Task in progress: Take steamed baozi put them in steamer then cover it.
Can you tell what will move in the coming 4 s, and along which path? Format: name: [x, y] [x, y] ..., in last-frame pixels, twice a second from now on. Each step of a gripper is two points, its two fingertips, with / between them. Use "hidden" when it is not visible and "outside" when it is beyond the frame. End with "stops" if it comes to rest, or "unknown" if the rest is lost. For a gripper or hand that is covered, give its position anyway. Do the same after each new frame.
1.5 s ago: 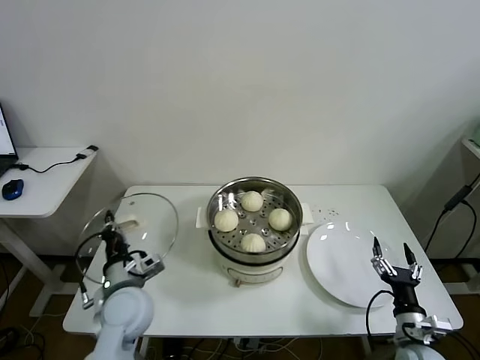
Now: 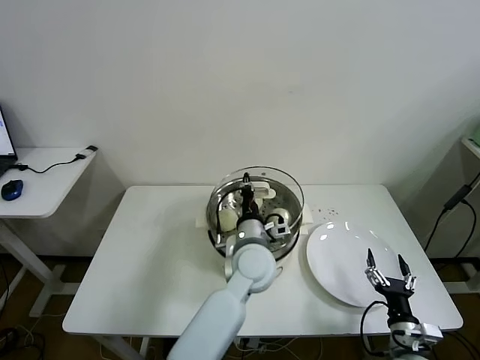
robot's left gripper: [245, 172]/[246, 175] [247, 179]/[248, 182] [247, 183]/[247, 186] [246, 183]/[247, 186] [246, 185]/[246, 187] [247, 183]/[248, 187] [251, 178]/[254, 196] [247, 179]/[253, 201] [207, 178]/[226, 199]
robot's right gripper: [396, 258]/[366, 252] [397, 258]/[367, 252] [396, 259]/[367, 253] [396, 260]/[366, 254] [395, 259]/[366, 253] [395, 259]/[365, 253] [393, 259]/[363, 253] [390, 260]/[360, 254] [360, 259]/[332, 257]

